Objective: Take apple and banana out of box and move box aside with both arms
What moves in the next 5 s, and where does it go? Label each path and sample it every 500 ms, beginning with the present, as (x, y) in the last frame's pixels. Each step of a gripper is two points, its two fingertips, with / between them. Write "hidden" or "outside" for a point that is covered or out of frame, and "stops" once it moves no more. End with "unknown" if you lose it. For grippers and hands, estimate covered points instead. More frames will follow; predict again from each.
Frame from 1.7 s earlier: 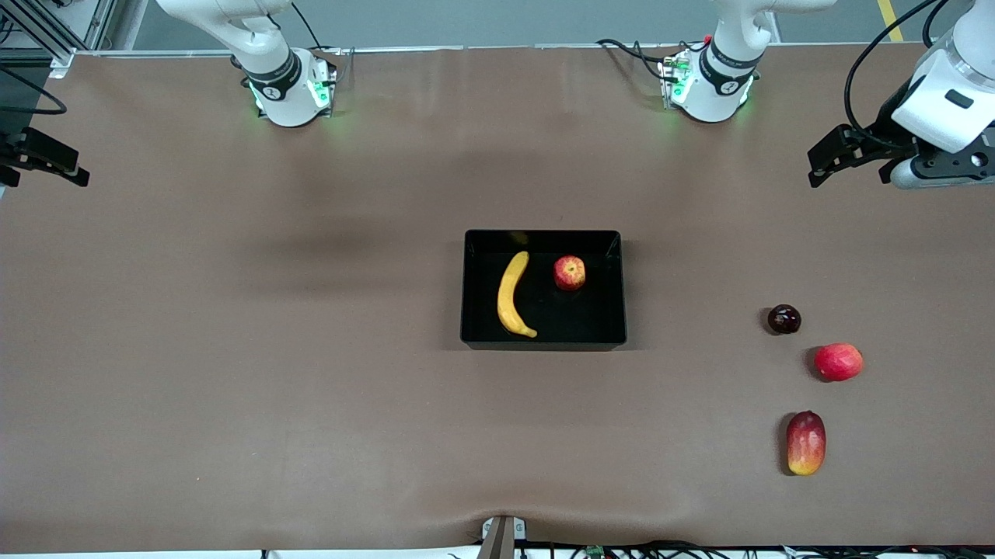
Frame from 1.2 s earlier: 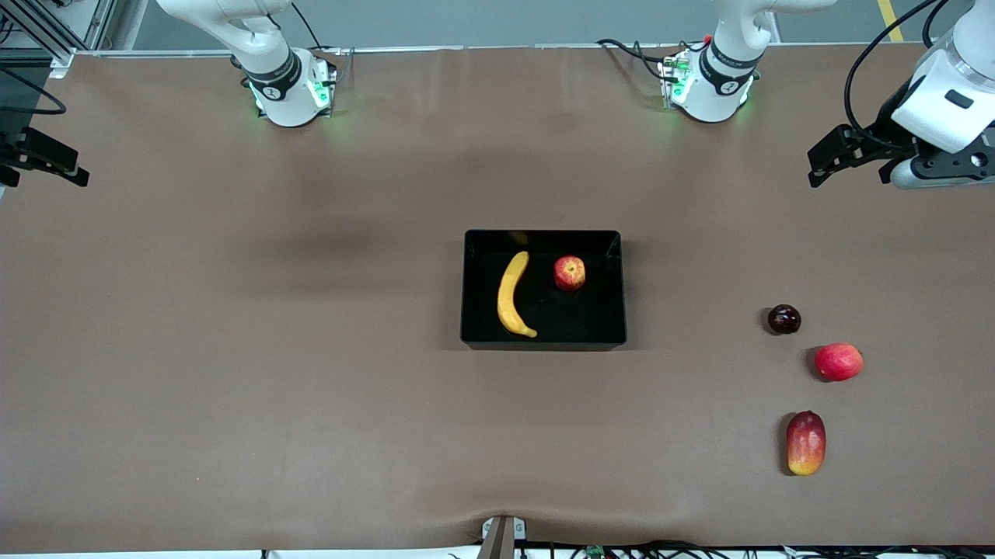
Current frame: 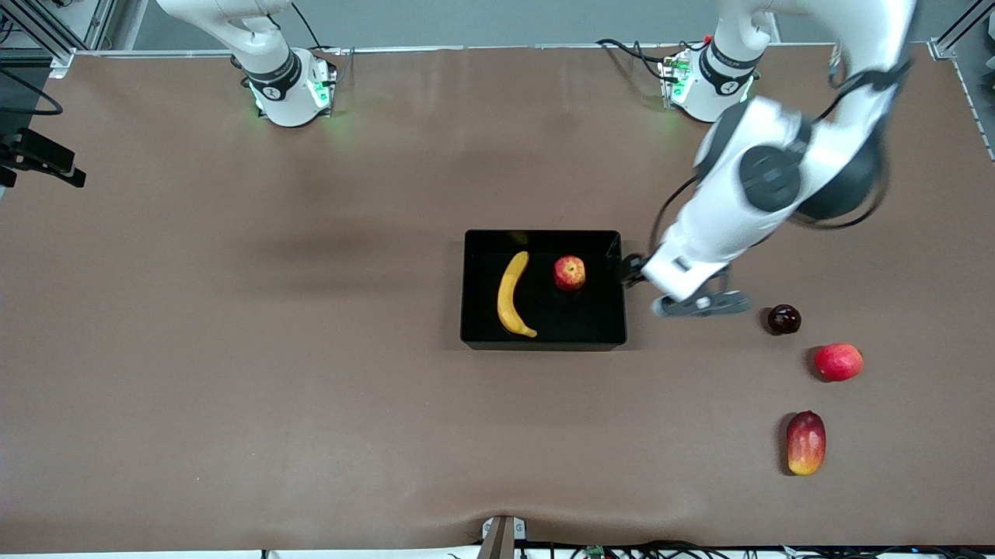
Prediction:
red-yellow apple: (569, 273) hidden hidden hidden hidden hidden (749, 348) (765, 366) (781, 375) (778, 380) (776, 382)
robot's left gripper: (630, 282)/(681, 280) (561, 290)/(605, 286) (542, 283)/(583, 279) (549, 281)/(578, 277) (563, 285)/(592, 282) (666, 323)/(699, 324) (734, 353)/(766, 356) (762, 381)/(793, 386) (769, 383)/(799, 387) (763, 383)/(796, 387) (769, 389)/(818, 396)

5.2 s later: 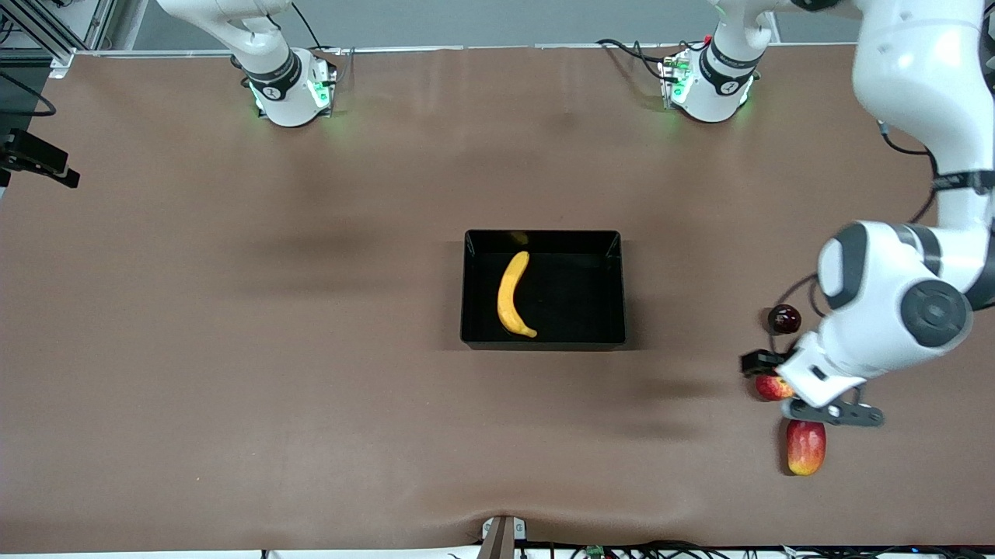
yellow banana: (513, 293) (513, 293) (513, 293) (513, 293) (513, 293) (522, 296) (564, 307) (607, 318) (650, 329) (697, 344) (743, 358)
robot's left gripper: (744, 373)/(796, 378) (617, 332)/(669, 329) (514, 310)/(561, 309) (502, 309)/(546, 310) (481, 305)/(523, 305) (485, 307)/(515, 308) (492, 311)/(509, 310) (530, 306)/(550, 305) (638, 335)/(659, 336) (729, 351)/(749, 354) (726, 370)/(744, 372)
robot's right gripper: (11, 181)/(75, 182) (10, 181)/(75, 182) (49, 203)/(109, 203) (47, 206)/(106, 207) (100, 239)/(151, 237) (156, 263)/(204, 261) (249, 263)/(296, 264) (330, 270)/(376, 268) (402, 280)/(445, 276) (443, 281)/(484, 279) (455, 277)/(491, 276)

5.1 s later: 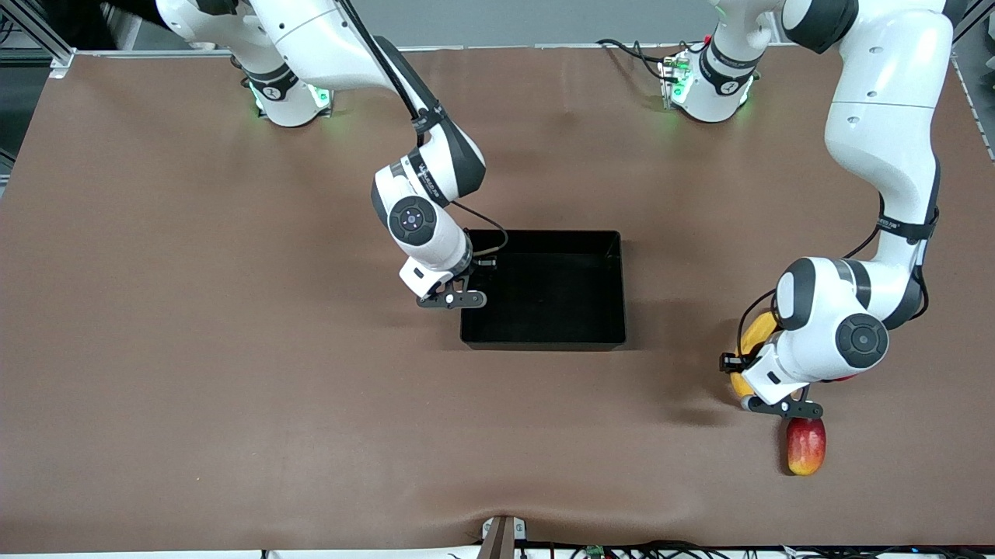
yellow banana: (751, 360) (750, 364) (748, 367) (747, 370) (744, 371) (730, 372) stops
black box: (543, 289) (549, 292) (489, 302) (418, 314) (300, 319) (216, 301) (208, 289) (218, 289) stops
robot's left gripper: (726, 370)/(744, 372) (726, 373)/(744, 375) (722, 375)/(740, 377) (722, 380)/(739, 382) (719, 380)/(737, 382) (708, 378)/(726, 381) (705, 381)/(723, 384) (707, 386)/(747, 392) (745, 357)/(798, 362) (794, 290)/(857, 290) (815, 250)/(882, 248)
robot's right gripper: (458, 277)/(490, 276) (476, 276)/(478, 276) (451, 278)/(453, 278) (364, 281)/(366, 282) (221, 295)/(223, 295) (134, 283)/(136, 283) (144, 271)/(145, 271) (151, 272)/(161, 272) (108, 294)/(144, 287) (79, 347)/(128, 331) (82, 286)/(130, 280)

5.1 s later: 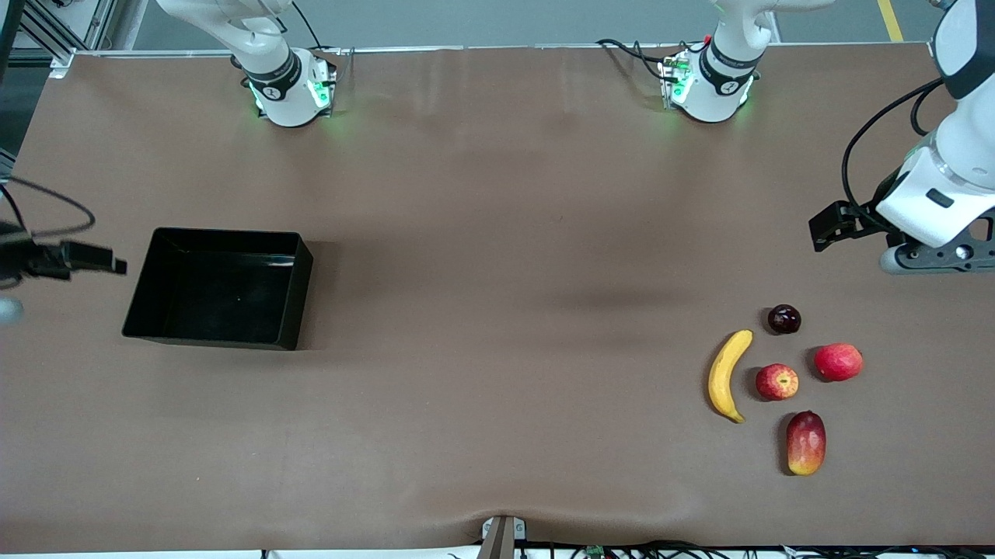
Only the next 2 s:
robot's left gripper: (817, 247)/(884, 245) (843, 208)/(914, 204) (843, 189)/(914, 186) (833, 171)/(902, 170) unknown
robot's right gripper: (71, 273)/(123, 267) (29, 187)/(93, 178) (28, 163)/(94, 155) (37, 160)/(104, 159) unknown

